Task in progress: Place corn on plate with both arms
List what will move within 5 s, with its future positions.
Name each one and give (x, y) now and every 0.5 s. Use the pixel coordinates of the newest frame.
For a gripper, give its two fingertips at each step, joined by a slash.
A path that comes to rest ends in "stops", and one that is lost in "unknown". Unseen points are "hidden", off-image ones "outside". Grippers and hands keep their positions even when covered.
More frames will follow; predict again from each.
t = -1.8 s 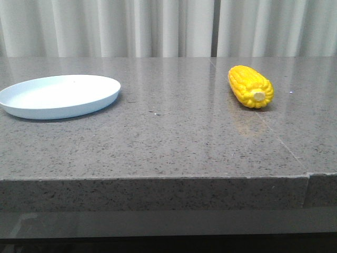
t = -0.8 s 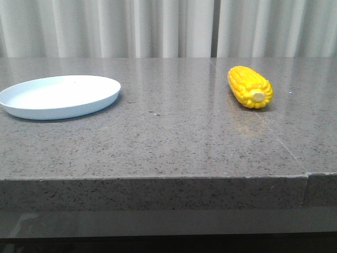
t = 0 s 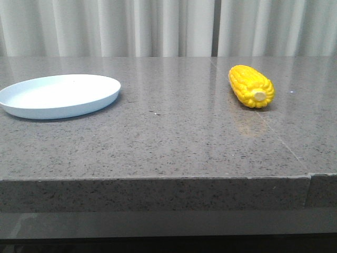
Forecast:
light blue plate: (60, 96) (60, 96) (60, 96) (60, 96) (60, 96) (60, 96) (60, 96) (65, 96) (82, 89) (118, 86) (144, 92)
robot's left gripper: outside outside outside outside outside outside/(8, 54) outside/(36, 91) (9, 93)/(26, 92) (26, 82)/(28, 82) (84, 37)/(85, 36) (96, 77)/(97, 77)

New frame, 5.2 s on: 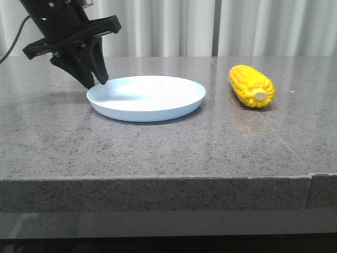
yellow corn cob: (251, 87) (251, 87) (251, 87) (251, 87) (251, 87) (251, 87) (251, 87) (251, 87) (252, 87) (248, 82) (225, 56)
robot's left gripper: (93, 78)/(103, 75) (64, 38)/(73, 36) outside outside outside outside stops
robot's right gripper: outside outside outside outside outside outside outside outside (249, 56)/(282, 65) (234, 76)/(258, 83) (228, 47)/(249, 56)

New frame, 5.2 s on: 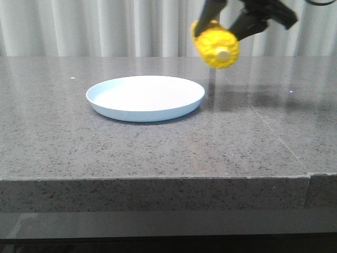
yellow corn cob: (215, 44) (156, 83) (147, 90) (142, 90) stops
robot's right gripper: (196, 31)/(218, 43) (142, 65)/(165, 77) (139, 72)/(167, 87) (159, 33)/(174, 42) (242, 24)/(242, 24) outside outside outside stops

